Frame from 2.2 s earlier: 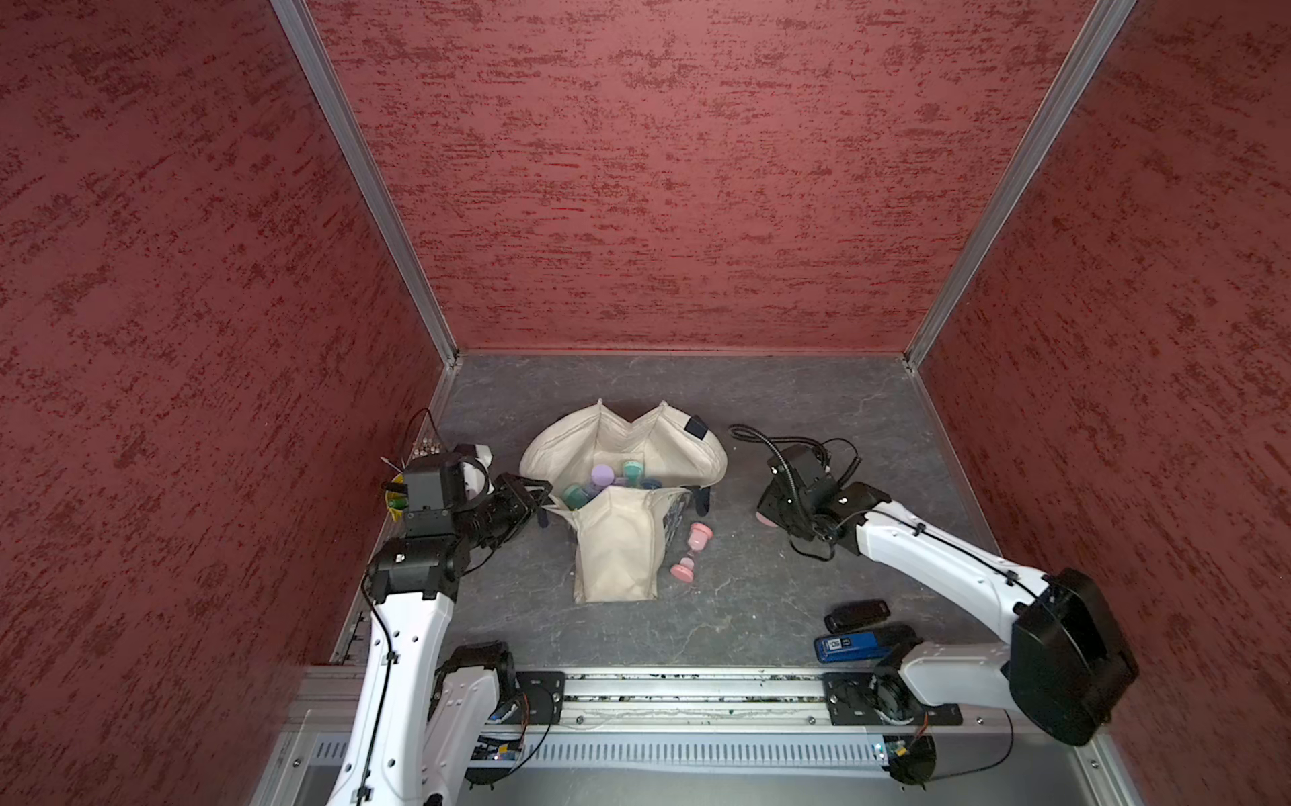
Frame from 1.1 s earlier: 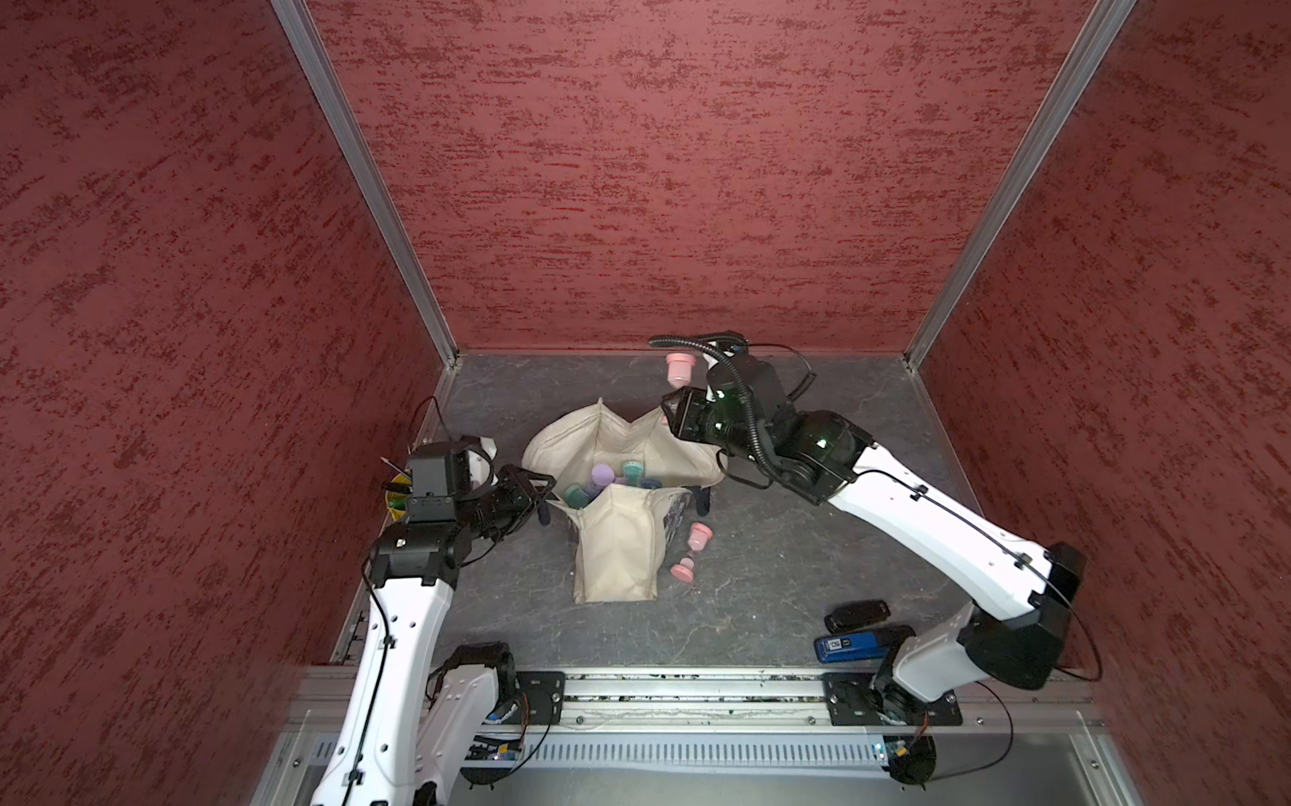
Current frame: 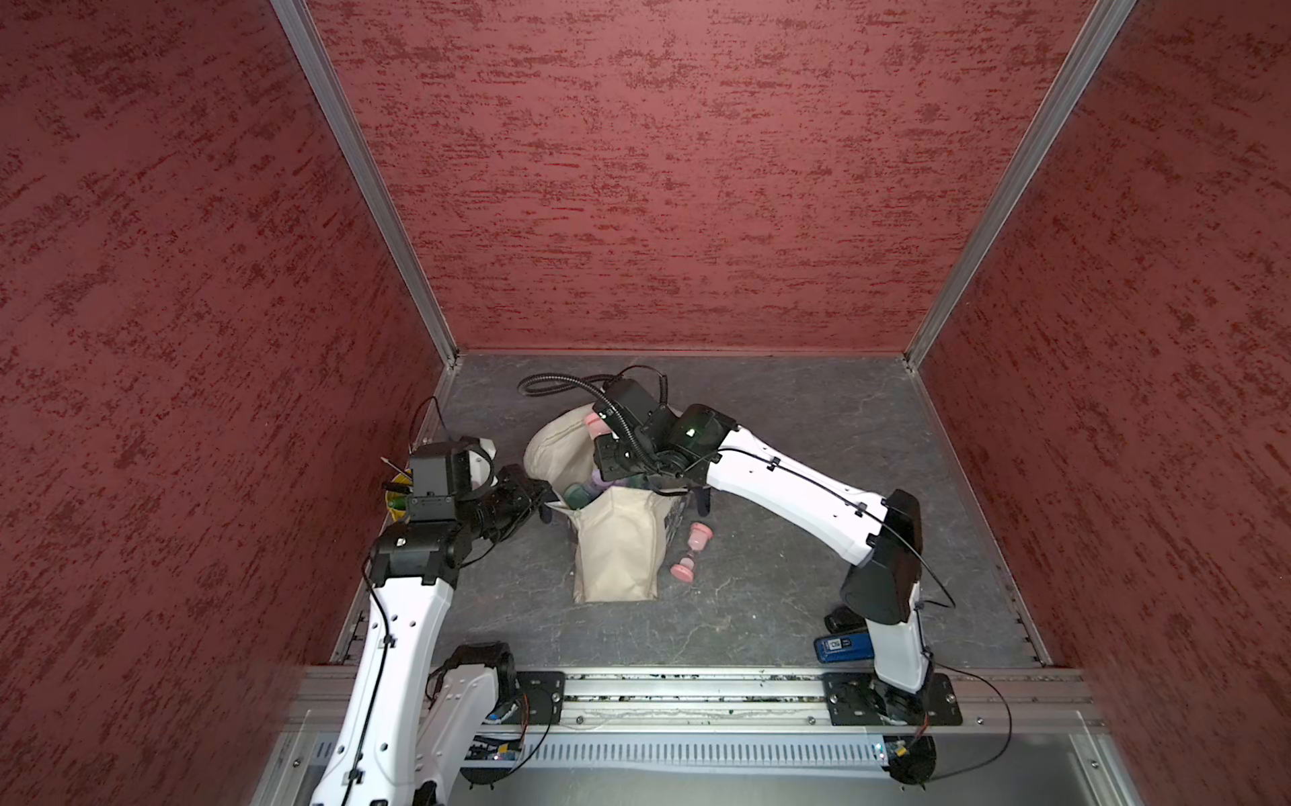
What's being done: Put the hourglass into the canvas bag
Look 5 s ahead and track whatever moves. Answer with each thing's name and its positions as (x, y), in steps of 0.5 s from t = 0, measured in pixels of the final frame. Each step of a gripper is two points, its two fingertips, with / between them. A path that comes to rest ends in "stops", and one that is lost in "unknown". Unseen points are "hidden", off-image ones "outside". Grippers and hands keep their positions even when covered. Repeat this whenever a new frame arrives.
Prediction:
pink hourglass: (605, 441) (615, 482) (598, 474) (607, 468) (617, 478) stops
robot's right gripper: (598, 456)/(617, 452) (604, 501)/(622, 495) (587, 485)/(606, 480) (600, 484)/(619, 480) (600, 465)/(635, 459) (677, 435)/(715, 436) (689, 560)/(732, 558) (685, 566)/(727, 575) (682, 564)/(721, 575) (687, 569)/(708, 576) (729, 570)/(750, 578)

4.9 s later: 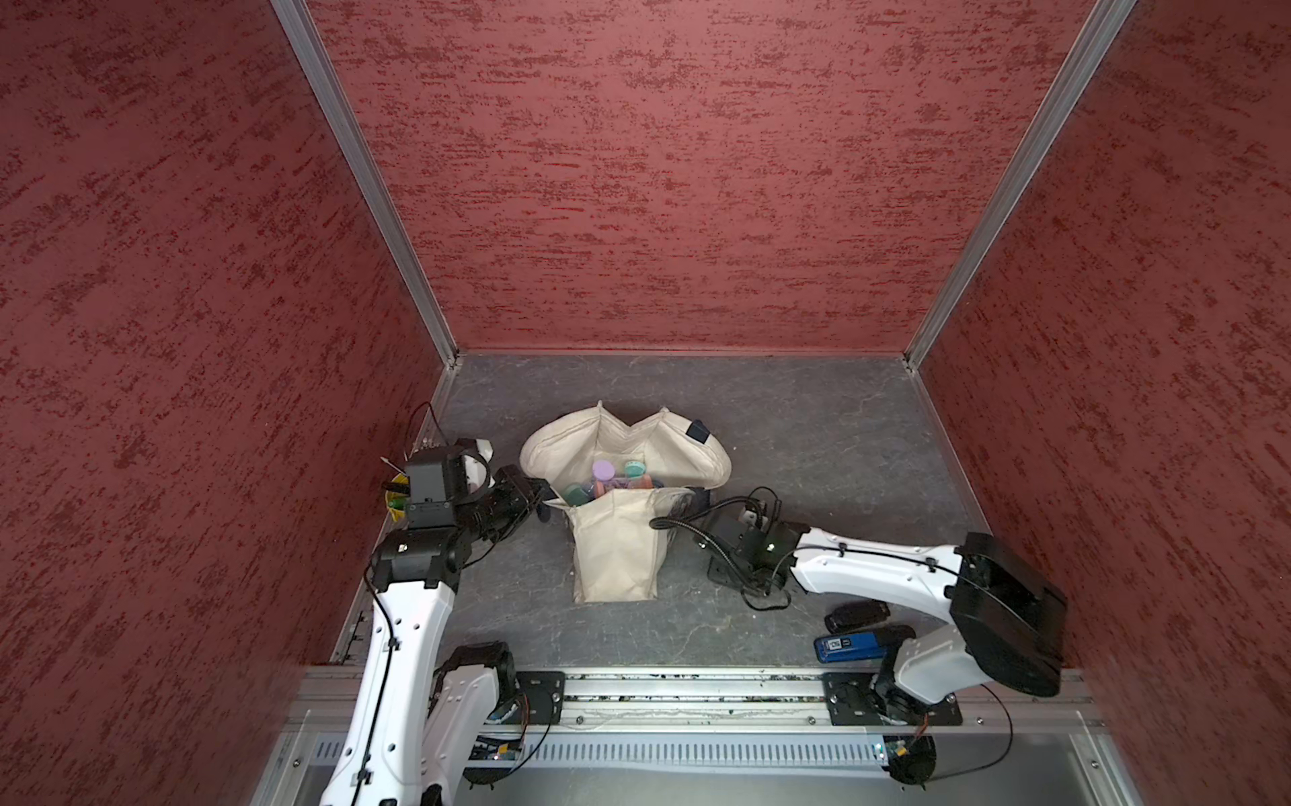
pink hourglass: hidden hidden (752, 558) (755, 507) (751, 440) (675, 428) (621, 431) (611, 447) hidden (629, 480) (629, 480)
robot's left gripper: (546, 485)/(546, 484) (546, 485)/(546, 484) (546, 485)/(546, 484) (547, 484)/(547, 483) (548, 483)/(549, 483) (552, 484)/(552, 483) (552, 484)/(553, 483) (552, 483)/(552, 482) (548, 487)/(554, 479) (501, 475)/(541, 446) (454, 497)/(500, 469)
robot's right gripper: (716, 567)/(736, 574) (736, 565)/(767, 574) (741, 563)/(759, 568) (749, 519)/(767, 526) (739, 433)/(758, 440) (642, 402)/(662, 403) (609, 445)/(629, 440) (605, 468)/(623, 461) (605, 444)/(642, 434) (791, 396)/(844, 416) (870, 462)/(920, 491)

